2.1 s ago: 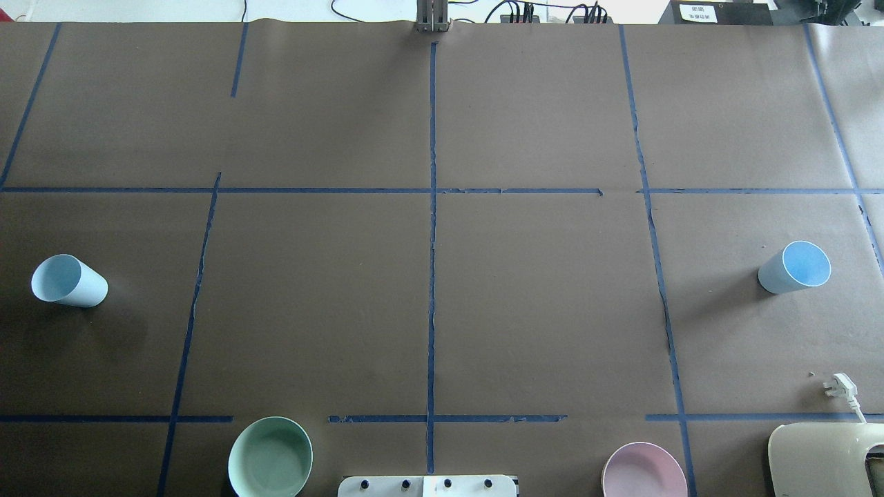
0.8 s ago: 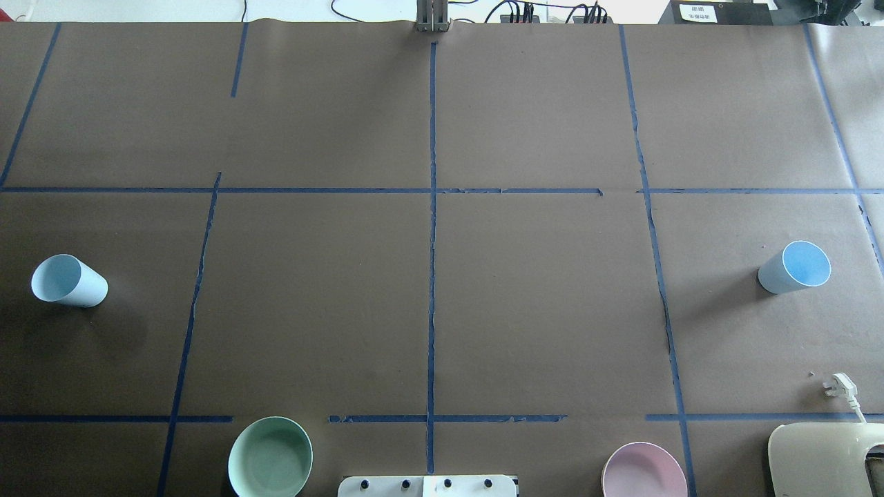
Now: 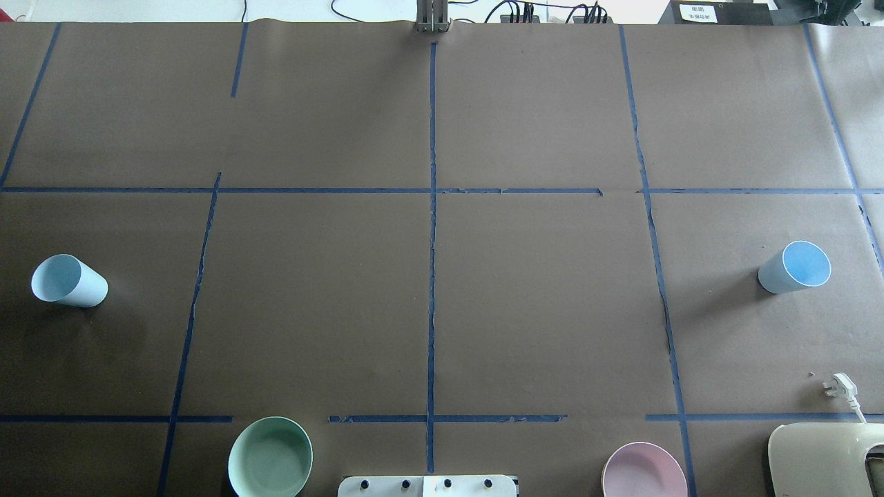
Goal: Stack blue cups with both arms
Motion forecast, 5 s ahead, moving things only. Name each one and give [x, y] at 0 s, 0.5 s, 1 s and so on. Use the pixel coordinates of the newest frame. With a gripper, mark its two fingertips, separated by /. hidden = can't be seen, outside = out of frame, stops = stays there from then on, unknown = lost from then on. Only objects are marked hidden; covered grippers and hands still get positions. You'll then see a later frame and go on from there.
light blue cup: [69, 280] [69, 280] [69, 280] [69, 280] [91, 269] [146, 240] [330, 215] [410, 230] [438, 254] stops
robot's left gripper: outside outside/[45, 266] [6, 280]/[57, 284] [41, 280]/[61, 281] [65, 275]/[67, 275] [163, 218]/[165, 219] [317, 212]/[319, 212] [408, 240]/[410, 240] [414, 255]/[423, 255] [383, 247]/[435, 253] [267, 218]/[324, 231]

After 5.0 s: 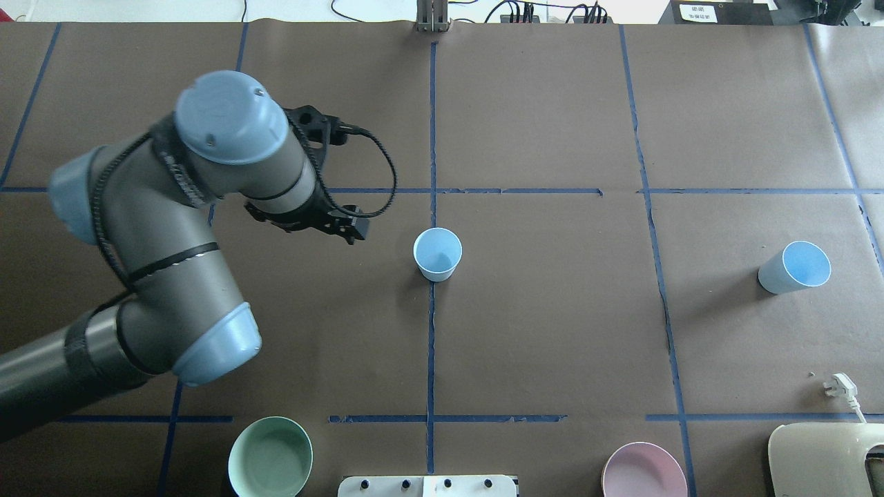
blue cup: [794, 268] [794, 268] [794, 268] [794, 268] [794, 268] [794, 268] [794, 268] [763, 246] [715, 212] [653, 188] [529, 204]
robot's left gripper: [283, 223]/[341, 234] [57, 152]/[112, 175] outside outside outside outside outside outside outside outside outside
robot's right gripper: outside outside outside outside [838, 253]/outside [814, 260]/[860, 255] [799, 273]/[843, 267] [794, 265]/[806, 263] [770, 243]/[772, 242] [662, 182]/[664, 182] [528, 194]/[530, 194]

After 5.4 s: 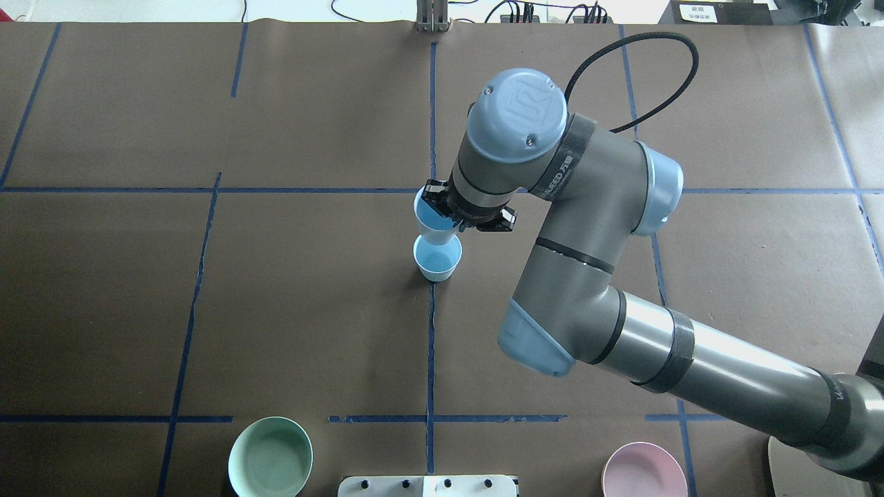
blue cup: [438, 215] [430, 235] [435, 243] [438, 250] stops
robot's right gripper: [461, 223]/[463, 224] [450, 244]/[452, 245] [443, 244]/[467, 252] [473, 201]/[528, 215] [656, 147]/[708, 147] [850, 182]/outside outside outside stops

